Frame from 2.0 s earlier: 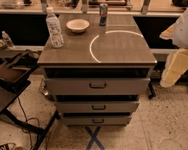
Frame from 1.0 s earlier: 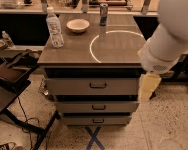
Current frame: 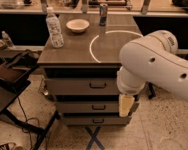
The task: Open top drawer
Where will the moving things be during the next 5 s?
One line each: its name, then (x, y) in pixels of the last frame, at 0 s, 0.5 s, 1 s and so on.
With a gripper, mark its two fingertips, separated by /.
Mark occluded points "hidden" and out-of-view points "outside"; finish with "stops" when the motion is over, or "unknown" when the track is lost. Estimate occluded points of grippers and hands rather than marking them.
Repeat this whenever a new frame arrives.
robot gripper with yellow fingers: (118, 73)/(123, 116) (111, 78)/(114, 116) (105, 81)/(107, 116) (103, 81)/(104, 115) (101, 83)/(102, 116) (100, 84)/(100, 118) (100, 83)/(100, 119) (99, 87)/(99, 112) (99, 88)/(99, 110) (100, 84)/(101, 118) (100, 84)/(101, 118)

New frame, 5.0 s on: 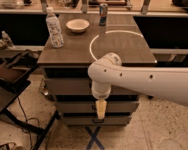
gray top drawer with black handle: (97, 82) (97, 82) (97, 84) (97, 88) (97, 88) (98, 89) stops
robot gripper with yellow fingers: (100, 84)/(101, 118) (100, 88)/(100, 109) (99, 92)/(99, 98) (100, 97)/(100, 101) (100, 99)/(100, 103) (101, 100)/(101, 103) (103, 98)/(103, 102) (105, 96)/(105, 100) (112, 86)/(112, 90) (119, 76)/(119, 80) (119, 74)/(119, 77)

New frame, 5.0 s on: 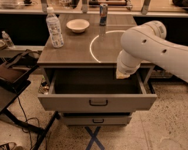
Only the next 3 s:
gray top drawer with black handle: (98, 90) (98, 90) (98, 90) (98, 93) (98, 99) (98, 104) (98, 110)
robot gripper with yellow fingers: (119, 74)/(119, 77) (116, 78)/(117, 82) (114, 88)/(115, 91) (111, 96)/(112, 99) (115, 106)/(115, 110) (115, 116)/(115, 119) (115, 125)/(115, 128)

